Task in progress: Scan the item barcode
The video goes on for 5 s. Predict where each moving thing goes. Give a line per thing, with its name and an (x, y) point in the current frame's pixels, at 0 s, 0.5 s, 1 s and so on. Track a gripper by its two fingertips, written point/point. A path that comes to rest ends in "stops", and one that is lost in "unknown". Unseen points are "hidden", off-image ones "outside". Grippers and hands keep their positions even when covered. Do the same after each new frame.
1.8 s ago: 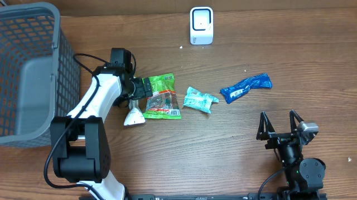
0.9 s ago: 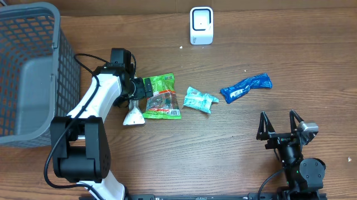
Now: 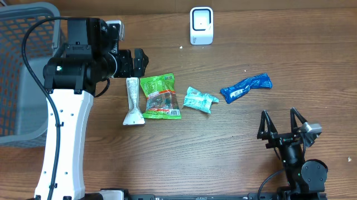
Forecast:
blue snack bar wrapper: (246, 87) (246, 87) (246, 87) (252, 89) (262, 94) (265, 95) (267, 92) (268, 90) (264, 90) (257, 91) (253, 90)
robot's right gripper: (264, 112)/(291, 109) (259, 92)/(284, 95) (249, 63)/(274, 69) (252, 79)/(262, 81) (264, 108)/(275, 112) (248, 93)/(260, 92) (231, 100)/(242, 98) (243, 69)/(262, 69) (263, 91)/(276, 92) (251, 91)/(262, 95) (248, 85)/(258, 88)

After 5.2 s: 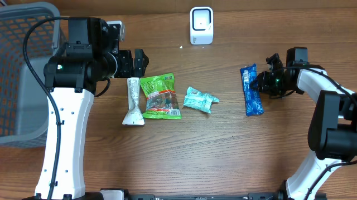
blue snack bar wrapper: (252, 90) (250, 89) (252, 82) (245, 83) (247, 91) (244, 94) (240, 97) (237, 100) (237, 101) (238, 102) (244, 93)
robot's right gripper: (250, 87)/(256, 89) (248, 93)/(248, 93) (248, 78)/(248, 78) (243, 80)/(243, 80) (245, 83)/(255, 86) (243, 78)/(248, 80) (237, 84)/(244, 87) (233, 95)/(237, 97) (235, 98)/(247, 101) (233, 98)/(242, 99) (238, 101)/(238, 101)

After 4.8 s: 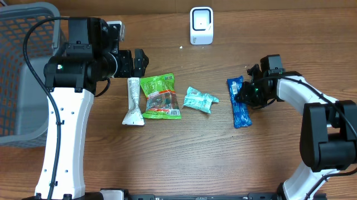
blue snack bar wrapper: (239, 102) (251, 79) (258, 39) (235, 16) (217, 10) (216, 11) (215, 13) (215, 16) (220, 24) (234, 45) (288, 63)
robot's right gripper: (237, 101)/(239, 102) (244, 104)/(244, 104) (256, 32)/(256, 32) outside (220, 3)/(220, 3) (217, 6)/(217, 5) (215, 8)/(215, 8) (214, 13)/(214, 13) (216, 18)/(216, 18) (235, 30)/(235, 29) (302, 67)/(302, 67)

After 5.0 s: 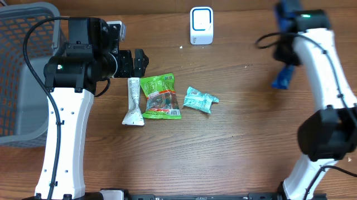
blue snack bar wrapper: (286, 60) (314, 106) (322, 117) stops
small teal packet: (200, 100) (200, 100) (200, 100) (200, 100) (200, 100) (199, 101) (214, 85) (212, 77) (205, 53) (235, 3) (223, 1)
robot's right gripper: (298, 64)/(298, 64) (317, 90)/(327, 103) (285, 64)/(300, 79) (211, 81)/(232, 92) (202, 96)/(217, 105) (206, 99)/(206, 99) (221, 76)/(221, 76) (221, 73)/(222, 73) (213, 47)/(214, 47) outside outside

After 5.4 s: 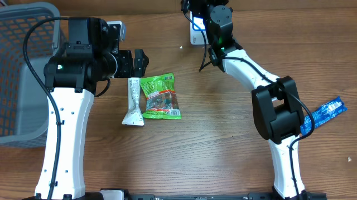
small teal packet: hidden hidden (211, 4) (210, 6) (206, 9) (195, 14) (209, 37) (221, 81) (260, 87) (299, 93) (315, 97)
robot's right gripper: outside (208, 2)/(208, 2) (209, 4)/(210, 3) (211, 5)/(211, 4) (205, 6)/(205, 5) (193, 16)/(193, 15) (204, 35)/(204, 35) (223, 69)/(224, 69) (300, 74)/(300, 74) (316, 83)/(327, 96) (270, 63)/(290, 77)

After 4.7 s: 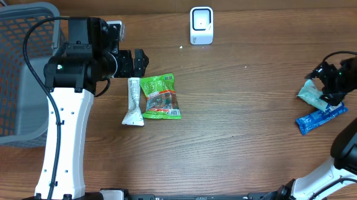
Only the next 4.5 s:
green snack bag: (161, 97) (161, 97) (161, 97) (161, 97) (167, 99) (203, 97) (212, 97) (209, 97) (205, 98) (215, 90)
robot's right gripper: (304, 78)/(320, 96) (231, 57)/(252, 65) (167, 75)/(182, 72) (143, 84)/(157, 81) (164, 93)/(170, 95) (204, 91)/(221, 94) (237, 80)/(255, 87) (208, 93)/(224, 97) (211, 100)/(211, 100) (220, 89)/(220, 89)

